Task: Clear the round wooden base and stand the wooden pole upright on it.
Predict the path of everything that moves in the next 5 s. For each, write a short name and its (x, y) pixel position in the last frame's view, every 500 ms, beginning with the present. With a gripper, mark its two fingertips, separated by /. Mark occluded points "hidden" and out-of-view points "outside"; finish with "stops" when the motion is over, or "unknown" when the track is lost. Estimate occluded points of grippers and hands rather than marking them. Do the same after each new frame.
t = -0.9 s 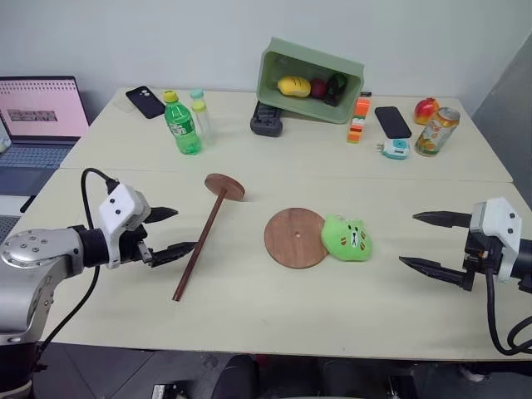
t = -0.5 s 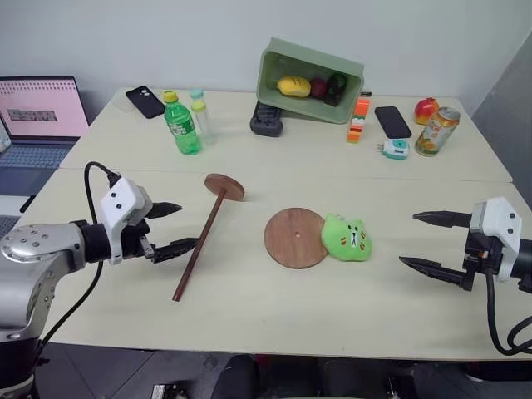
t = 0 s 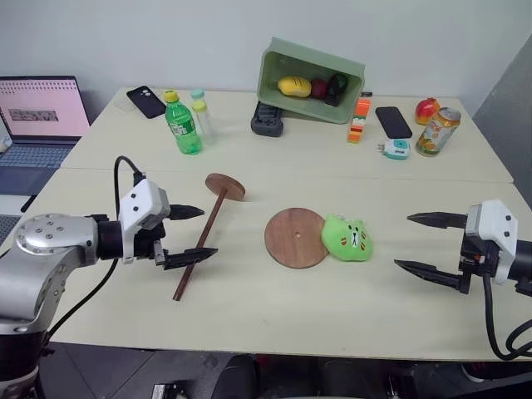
green plush toy: (347, 239) (346, 238) (355, 235) (414, 222) (432, 225) (422, 236) (417, 240) (417, 240) (422, 240) (424, 241) (427, 242)
wooden pole with round top: (210, 220) (210, 220) (210, 220) (210, 220) (210, 220) (210, 220) (210, 220) (207, 220) (207, 220) (210, 198) (258, 144)
left gripper: (205, 212)/(219, 249) (246, 218)/(249, 261) (276, 218)/(274, 265) (306, 205)/(307, 252) (309, 193)/(315, 236) (217, 178)/(233, 213) (165, 190)/(186, 214) (208, 217)/(215, 222) (211, 224)/(215, 229) (216, 203)/(221, 208) (269, 158)/(274, 163)
right gripper: (407, 218)/(393, 260) (366, 222)/(355, 261) (352, 222)/(344, 257) (413, 216)/(403, 240) (435, 216)/(422, 238) (406, 212)/(394, 241) (345, 206)/(336, 241) (322, 210)/(313, 245) (314, 231)/(307, 268) (319, 233)/(313, 271) (336, 233)/(326, 268)

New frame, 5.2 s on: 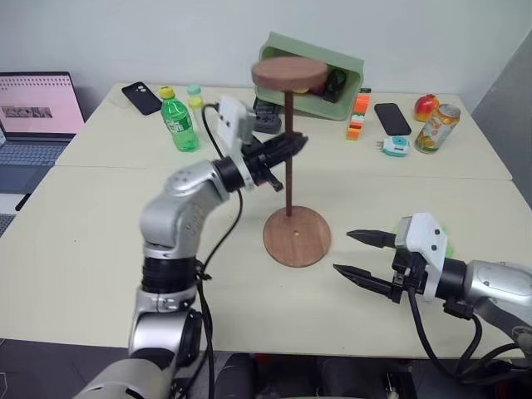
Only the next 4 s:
wooden pole with round top: (289, 114) (302, 133) (308, 145) (312, 155) (309, 159) (307, 163) (305, 165) (304, 165) (301, 165)
left gripper: (303, 134)/(308, 138) (315, 152)/(320, 156) (318, 162)/(323, 167) (321, 171)/(326, 176) (318, 175)/(323, 181) (316, 180)/(321, 187) (311, 187)/(318, 197) (305, 201)/(316, 216) (297, 210)/(307, 232)
right gripper: (346, 233)/(332, 265) (346, 236)/(330, 269) (348, 237)/(330, 274) (348, 239)/(331, 278) stops

